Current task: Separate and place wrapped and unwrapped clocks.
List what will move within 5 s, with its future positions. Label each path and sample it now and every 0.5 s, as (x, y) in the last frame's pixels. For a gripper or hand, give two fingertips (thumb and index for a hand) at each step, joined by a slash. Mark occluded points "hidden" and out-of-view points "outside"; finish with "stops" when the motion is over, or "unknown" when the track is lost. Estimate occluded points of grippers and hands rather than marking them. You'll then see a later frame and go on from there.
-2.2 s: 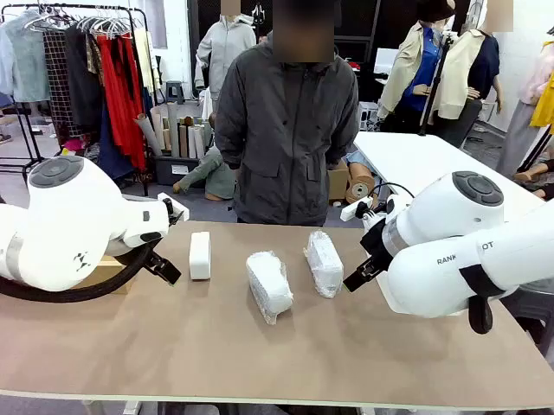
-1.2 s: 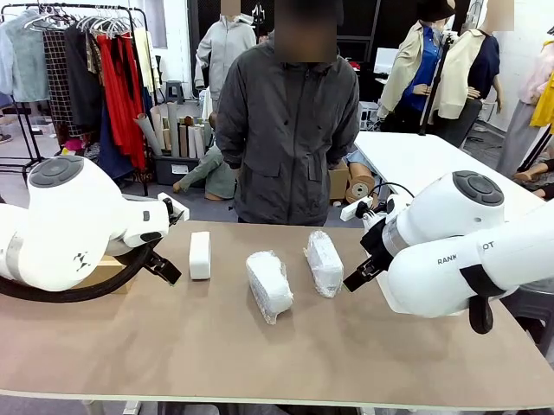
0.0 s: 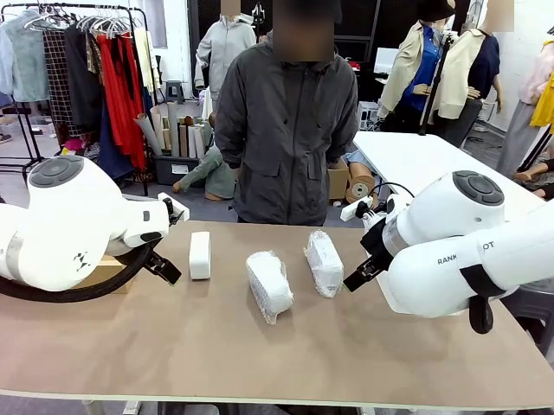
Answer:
hand on the left: outside outside outside outside outside (235, 225)/(229, 232) (235, 225)/(229, 232) (235, 225)/(229, 232) (235, 225)/(229, 232) (230, 225)/(224, 232) (222, 226)/(216, 233)
robot's left gripper: (175, 282)/(147, 263) (175, 284)/(148, 265) (184, 282)/(164, 262) (164, 247)/(159, 223) (163, 244)/(159, 219) (156, 239)/(156, 214) (135, 212)/(143, 188) (131, 194)/(138, 169) stops
robot's right gripper: (375, 268)/(348, 287) (367, 274)/(341, 294) (355, 266)/(336, 288) (358, 230)/(354, 254) (362, 220)/(359, 243) (364, 214)/(363, 237) (373, 178)/(381, 200) (383, 162)/(392, 181) stops

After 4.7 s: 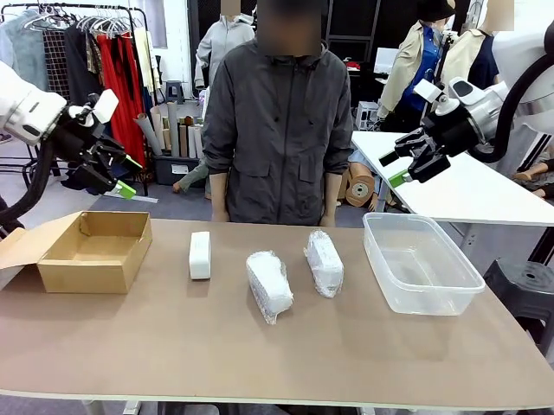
hand on the left: (228, 226)/(222, 233) (218, 226)/(212, 233) (212, 226)/(206, 233) (205, 226)/(199, 233) stops
hand on the right: (321, 228)/(325, 235) (321, 226)/(327, 229) (294, 220)/(299, 231) (267, 215)/(272, 233) (264, 216)/(267, 235) (263, 216)/(267, 234) (266, 215)/(270, 233) stops
robot's left gripper: (132, 195)/(139, 171) (132, 195)/(139, 171) (132, 195)/(139, 171) (132, 195)/(139, 171) (132, 195)/(139, 171) (132, 195)/(139, 170) (135, 198)/(142, 175) (171, 192)/(167, 172) (213, 198)/(204, 178) (222, 206)/(213, 186) (227, 209)/(215, 190)

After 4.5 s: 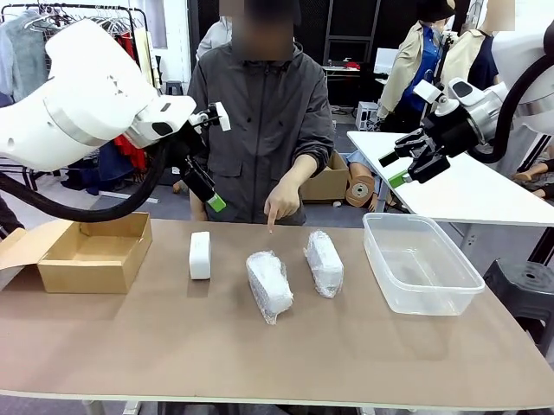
robot's left gripper: (222, 206)/(213, 186) (227, 209)/(215, 190) (269, 220)/(240, 212) (280, 232)/(242, 231) (282, 235)/(245, 234) (281, 238)/(242, 242) (300, 251)/(265, 264) (297, 264)/(262, 275) (292, 269)/(257, 280) (285, 277)/(251, 287) (279, 281)/(260, 287)

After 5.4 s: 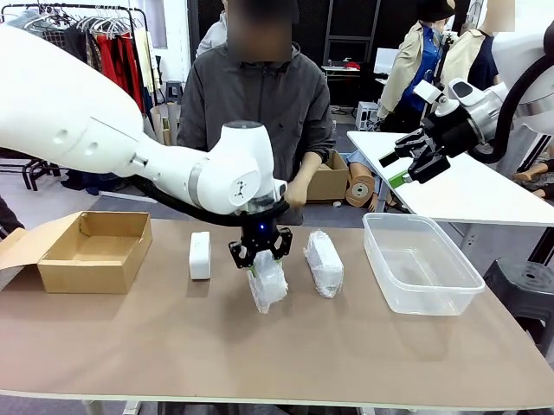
bubble-wrapped white clock: (266, 276) (247, 235) (236, 192) (233, 180) (233, 179) (233, 178) (222, 180) (187, 184) (130, 189) (100, 189) (81, 190)
hand on the left: outside (204, 226)/(198, 233) (204, 226)/(198, 233) (209, 225)/(203, 232) (215, 224)/(209, 231) (220, 224)/(214, 231) (222, 223)/(216, 230) (224, 222)/(218, 229) (226, 221)/(220, 228) (229, 222)/(223, 229) (231, 222)/(225, 229)
hand on the right: (281, 205)/(287, 216) (298, 223)/(302, 230) (302, 227)/(305, 234) (307, 227)/(310, 234) (312, 226)/(314, 233) (315, 223)/(318, 230) (316, 222)/(318, 229) (317, 221)/(318, 228) (319, 222)/(320, 229) (322, 223)/(323, 230) (324, 224)/(325, 231)
robot's left gripper: (277, 268)/(257, 273) (259, 227)/(235, 227) (251, 184)/(226, 181) (249, 176)/(224, 172) (249, 176)/(224, 173) (249, 176)/(224, 173) (248, 178)/(223, 174) (206, 181)/(181, 175) (134, 189)/(108, 186) (96, 183)/(68, 179) (97, 186)/(70, 182)

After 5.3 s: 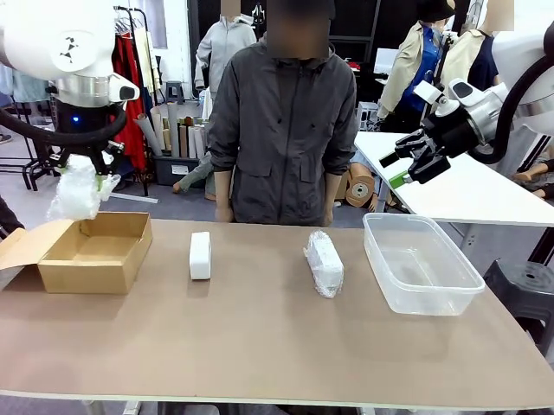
bubble-wrapped white clock: (81, 190) (70, 195) (67, 190) (65, 190) (72, 201) (85, 214) (88, 220) (89, 226) (90, 239) (88, 242) (86, 245)
robot's left gripper: (97, 187)/(70, 182) (85, 192)/(58, 187) (83, 188)/(56, 182) (79, 189)/(52, 183) (87, 198)/(64, 193) (97, 216)/(75, 210) (99, 218)/(78, 213) (99, 223)/(79, 218) (101, 236)/(82, 231) (97, 244)/(77, 239) (96, 249)/(73, 243)

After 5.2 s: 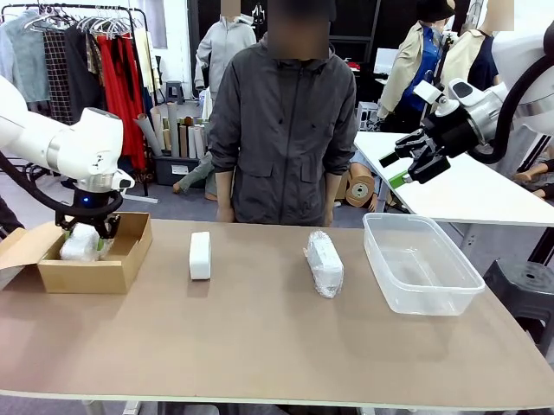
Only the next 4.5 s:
robot's left gripper: (98, 248)/(68, 241) (102, 233)/(66, 224) (106, 225)/(69, 218) (105, 227)/(69, 219) (105, 227)/(69, 219) (106, 226)/(70, 218) (115, 205)/(91, 191) (114, 197)/(114, 181) (117, 183)/(132, 163) (127, 171)/(139, 153)

